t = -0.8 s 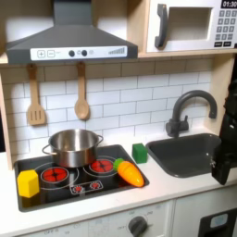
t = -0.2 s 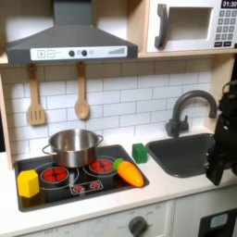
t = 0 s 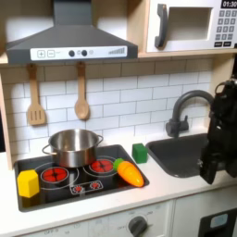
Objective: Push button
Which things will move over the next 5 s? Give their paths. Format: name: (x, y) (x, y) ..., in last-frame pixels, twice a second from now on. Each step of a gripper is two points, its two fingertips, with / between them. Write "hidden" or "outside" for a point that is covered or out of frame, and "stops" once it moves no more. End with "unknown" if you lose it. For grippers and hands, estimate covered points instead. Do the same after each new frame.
gripper: (209, 179)/(228, 173) (191, 163)/(195, 161) (158, 132)/(158, 132) (128, 106)/(128, 106) (108, 90)/(108, 90) (98, 77)/(98, 77) (92, 59)/(92, 59) (86, 57)/(86, 57) (84, 56)/(84, 56) (87, 56)/(87, 56) (85, 58)/(85, 58)

